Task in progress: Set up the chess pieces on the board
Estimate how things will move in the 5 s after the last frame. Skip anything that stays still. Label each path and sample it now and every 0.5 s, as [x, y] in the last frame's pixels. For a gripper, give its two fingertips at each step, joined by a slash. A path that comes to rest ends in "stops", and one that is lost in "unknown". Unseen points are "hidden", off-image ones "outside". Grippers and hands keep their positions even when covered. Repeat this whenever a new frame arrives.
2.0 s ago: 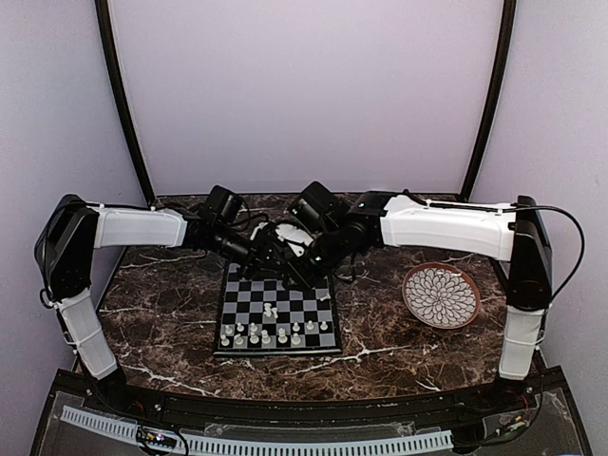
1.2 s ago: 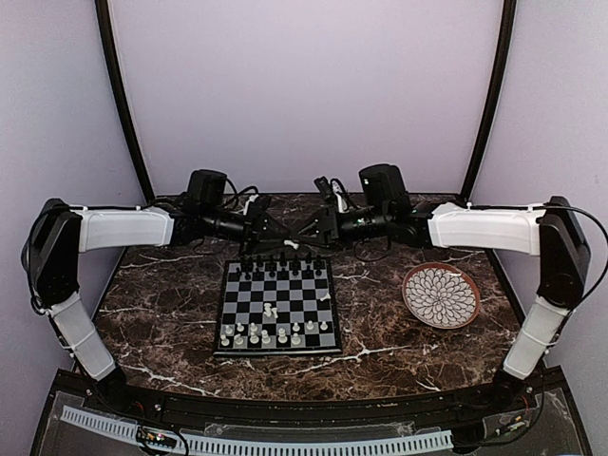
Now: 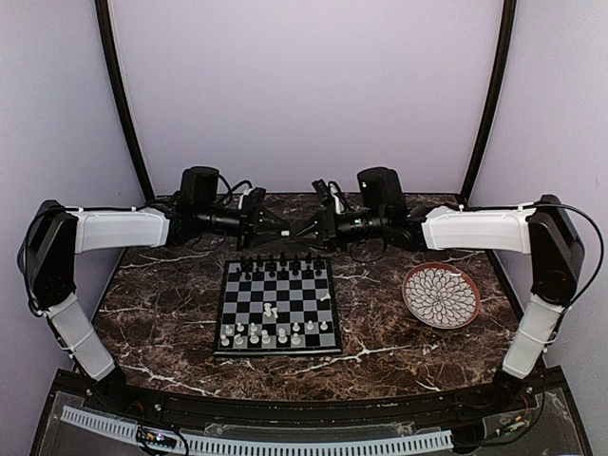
white chess rook: [286, 233] [292, 241] [328, 275] [326, 321] [325, 335] stops
robot's left gripper: [287, 234]/[288, 228] [283, 238]/[287, 228] [259, 247]/[265, 238] [245, 253]/[253, 246] [241, 253]/[249, 246] [240, 254]/[248, 247] [240, 254]/[248, 247] [240, 255]/[248, 248] [234, 248]/[242, 243] [240, 246]/[249, 243] [246, 230]/[254, 227]
robot's right gripper: [290, 238]/[293, 240] [299, 247]/[301, 248] [334, 278]/[337, 277] [330, 328]/[333, 326] [329, 339]/[332, 336] [330, 340]/[333, 338] [329, 342]/[337, 336] [331, 341]/[338, 334] [331, 286]/[340, 282] [330, 292]/[338, 282] [323, 301]/[331, 291]

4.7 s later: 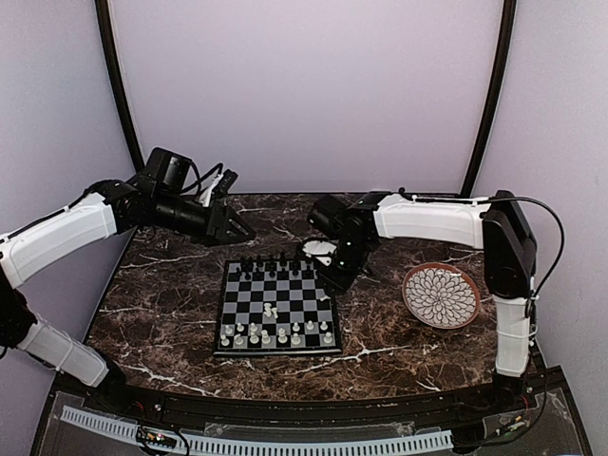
white chess pawn: [325, 297] [325, 297] [325, 301] [325, 305] [321, 304] [301, 278] [285, 262] [281, 250] hidden [276, 259] [276, 283]
robot's left gripper: [245, 238]/[254, 235] [245, 232]/[253, 229] [246, 235]/[254, 232] [247, 237]/[254, 234] [247, 237]/[254, 233] [258, 241]/[266, 234] [275, 250]/[279, 241] [277, 252]/[280, 244] [279, 250]/[280, 247] [277, 248]/[278, 247] [273, 288]/[275, 289]
robot's right gripper: [328, 294]/[336, 284] [321, 303]/[329, 293] [320, 308]/[328, 298] [322, 313]/[331, 302] [326, 310]/[329, 307] [315, 285]/[318, 281] [290, 269]/[293, 266] [284, 258]/[287, 254] [282, 254]/[285, 250] [313, 280]/[324, 270] [334, 296]/[348, 290]

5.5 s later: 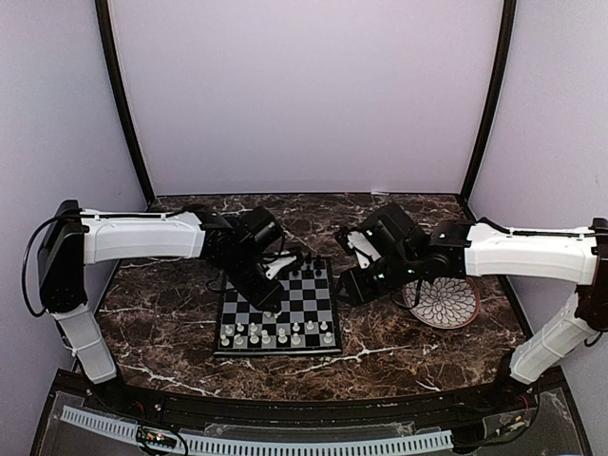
white chess pawn: [275, 313] [284, 322] [286, 324] [286, 325] [286, 325] [286, 325] [286, 325] [282, 327] stops
robot's left gripper: [277, 309]/[279, 311] [283, 318]/[285, 320] [284, 324]/[286, 325] [283, 323]/[286, 326] [284, 322]/[288, 326] [290, 314]/[295, 318] [291, 320]/[293, 321] [288, 324]/[290, 325] [288, 309]/[292, 312] [268, 294]/[277, 298] [259, 302]/[269, 305]

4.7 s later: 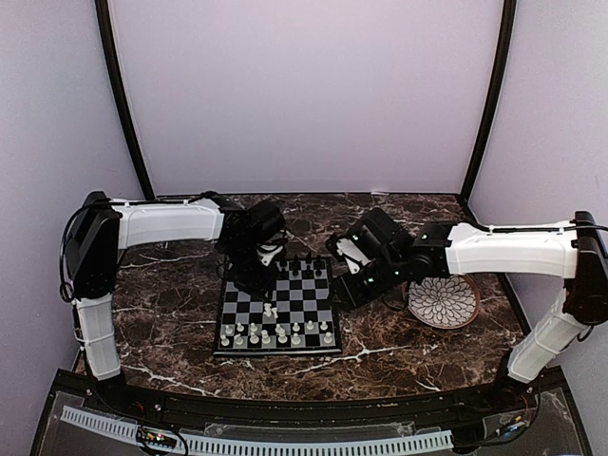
white chess knight: [267, 310] [266, 310] [262, 310] [267, 303] [284, 283] hidden hidden hidden [299, 266] [303, 270] [314, 289]
robot's left gripper: [260, 298]/[270, 301] [261, 304]/[271, 307] [257, 311]/[265, 313] [259, 310]/[263, 311] [279, 280]/[282, 281] [290, 274]/[293, 277] [290, 273]/[293, 275] [294, 274]/[297, 276] [295, 271]/[298, 273] [296, 271]/[299, 273] [289, 259]/[298, 265]
robot's right gripper: [329, 302]/[345, 294] [329, 302]/[345, 294] [329, 303]/[345, 295] [329, 303]/[345, 295] [318, 270]/[334, 267] [297, 268]/[308, 274] [293, 268]/[300, 276] [296, 260]/[302, 269] [296, 258]/[301, 268] [298, 262]/[301, 267] [307, 267]/[308, 270]

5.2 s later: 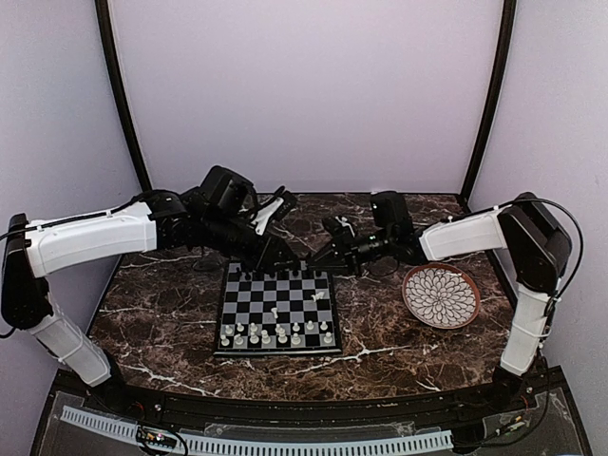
white chess knight: [318, 295] [318, 295] [318, 295] [319, 295] [321, 293] [325, 284] [334, 265] [338, 261] hidden [321, 285] hidden
robot's left gripper: [288, 259]/[298, 264] [284, 283]/[295, 287] [302, 285]/[312, 292] [308, 289]/[317, 297] [312, 292]/[320, 299] [315, 296]/[318, 299] [329, 263]/[333, 266] [332, 264]/[336, 267] [330, 263]/[336, 267] [266, 244]/[279, 247] [225, 232]/[251, 235]
robot's right gripper: [310, 264]/[311, 267] [330, 262]/[335, 265] [350, 267]/[360, 270] [363, 277]/[375, 280] [366, 277]/[378, 280] [365, 271]/[376, 275] [342, 261]/[350, 270] [337, 253]/[342, 262] [341, 259]/[342, 261] [321, 267]/[322, 267] [305, 335]/[306, 334]

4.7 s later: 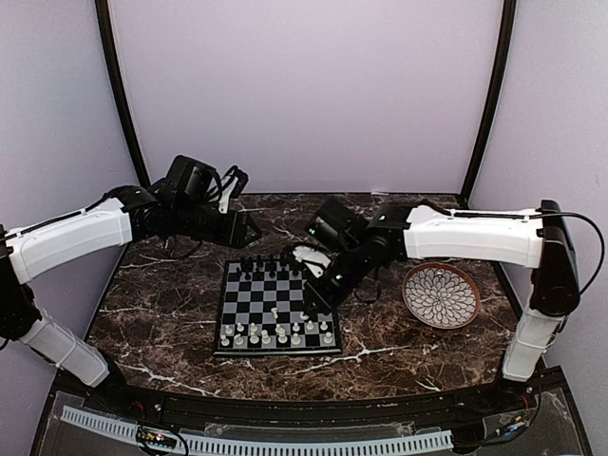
white chess knight: [306, 315] hidden hidden hidden [313, 340] stops
robot's left gripper: [243, 232]/[260, 234] [224, 233]/[249, 237] [225, 235]/[249, 237] [226, 236]/[250, 238] [227, 238]/[251, 240] [245, 274]/[257, 284] [262, 292]/[268, 310] [262, 301]/[266, 319] [276, 302]/[278, 317] [285, 305]/[287, 319] [290, 303]/[294, 315]
robot's right gripper: [306, 311]/[308, 310] [308, 332]/[309, 330] [312, 336]/[313, 334] [312, 337]/[313, 335] [310, 340]/[317, 331] [323, 283]/[333, 277] [338, 288]/[348, 283] [357, 286]/[367, 282] [357, 289]/[366, 284] [358, 291]/[368, 287] [361, 294]/[371, 290]

